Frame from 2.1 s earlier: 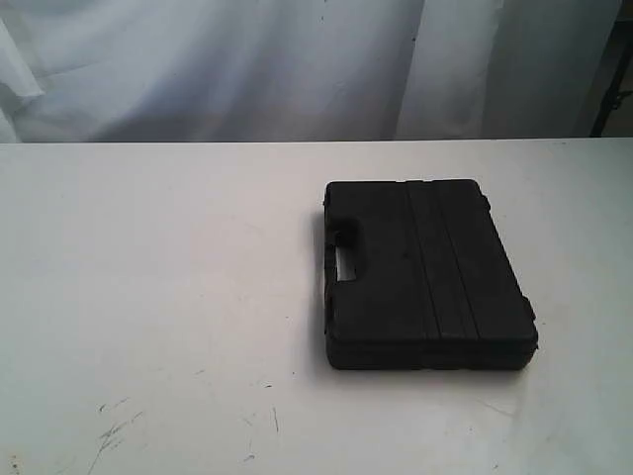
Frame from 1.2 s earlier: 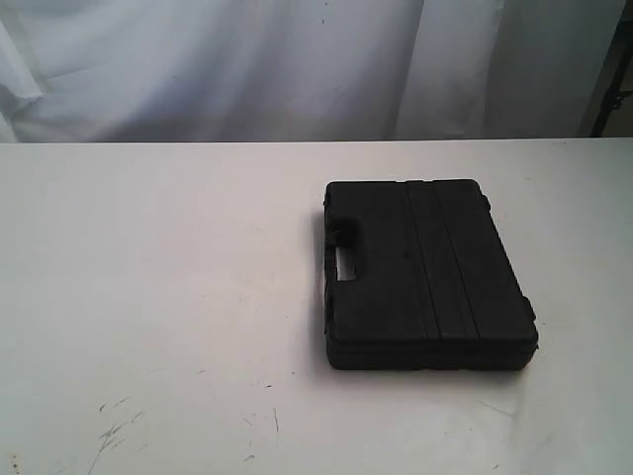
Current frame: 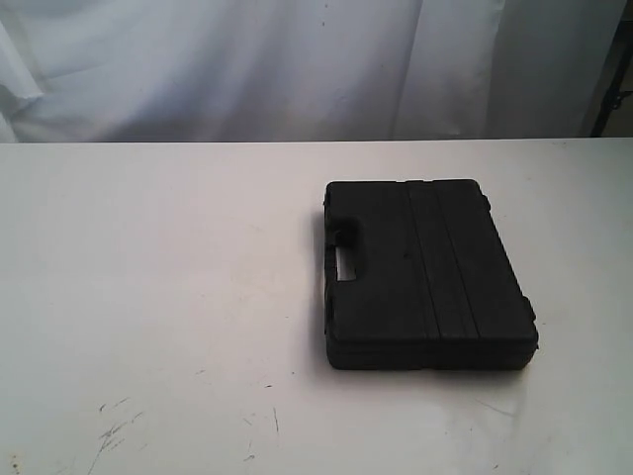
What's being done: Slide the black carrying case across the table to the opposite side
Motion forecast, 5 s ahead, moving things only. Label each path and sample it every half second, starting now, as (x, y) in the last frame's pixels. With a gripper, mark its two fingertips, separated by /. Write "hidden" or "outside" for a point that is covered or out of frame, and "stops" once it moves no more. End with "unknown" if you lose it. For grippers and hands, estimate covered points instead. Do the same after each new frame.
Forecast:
black carrying case: (424, 276) (424, 276) (424, 276) (424, 276) (424, 276) (424, 276) (424, 276) (424, 276) (424, 276) (417, 278) (389, 285)
robot's right gripper: outside (618, 244)/(618, 244) (478, 184)/(478, 184) (364, 212)/(364, 212) (330, 228)/(330, 228) (324, 238)/(324, 238) (318, 262)/(344, 263) (313, 250)/(340, 252) (315, 267)/(341, 268) (319, 271)/(331, 271) (285, 285)/(297, 285)

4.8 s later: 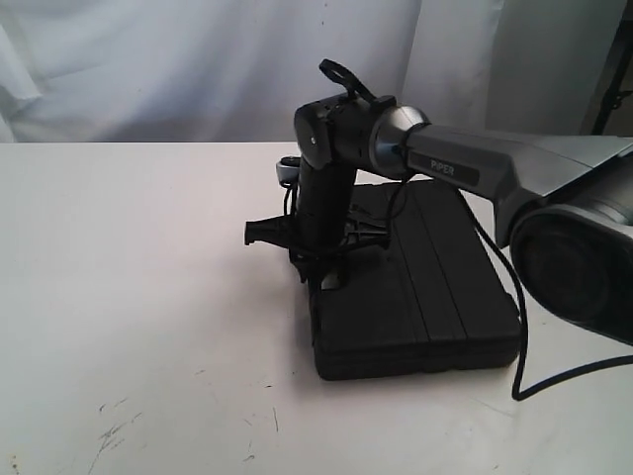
black carrying case: (405, 281) (364, 290) (322, 300) (296, 305) (281, 309) (268, 306) (264, 305) stops
robot's right gripper: (300, 279)/(313, 279) (255, 292)/(268, 293) (220, 286)/(233, 287) (192, 281)/(205, 285) (183, 288)/(196, 291) (172, 277)/(184, 282) (168, 276)/(181, 281) (166, 272)/(196, 282) (207, 187)/(207, 187) (233, 187)/(233, 187) (319, 155)/(319, 155)

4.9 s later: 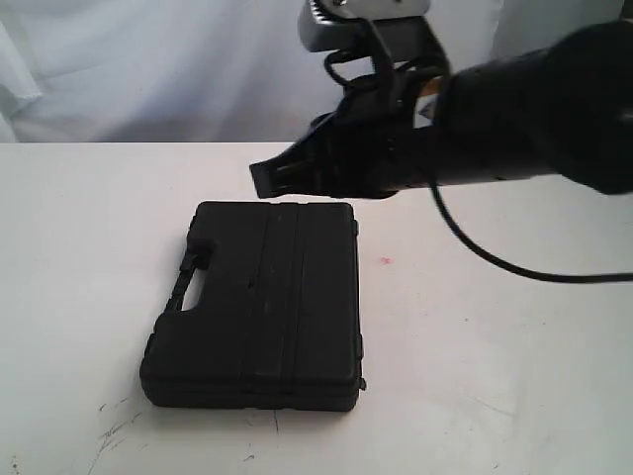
robot's right gripper: (299, 158)/(299, 158) (380, 132)/(380, 132) (540, 74)/(540, 74) outside outside outside outside stops

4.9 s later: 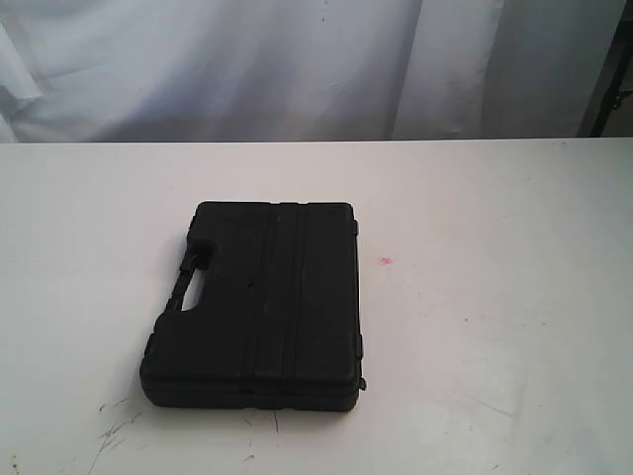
robot's left gripper: outside outside outside outside (24, 232)/(24, 232) (96, 209)/(96, 209) (142, 272)/(142, 272) (136, 263)/(164, 257) (171, 282)/(198, 279) (171, 292)/(197, 290) (172, 297)/(199, 296)

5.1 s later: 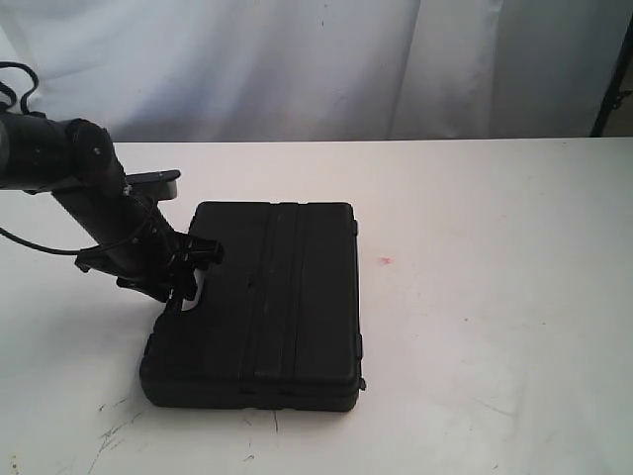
black carrying case: (260, 308) (232, 313) (190, 313) (139, 310) (109, 311) (99, 312) stops
robot's left gripper: (173, 298)/(199, 296) (176, 297)/(188, 297) (118, 305)/(131, 305) (54, 297)/(68, 297) (32, 294)/(45, 296) (15, 301)/(29, 301) outside/(46, 292) outside outside outside outside

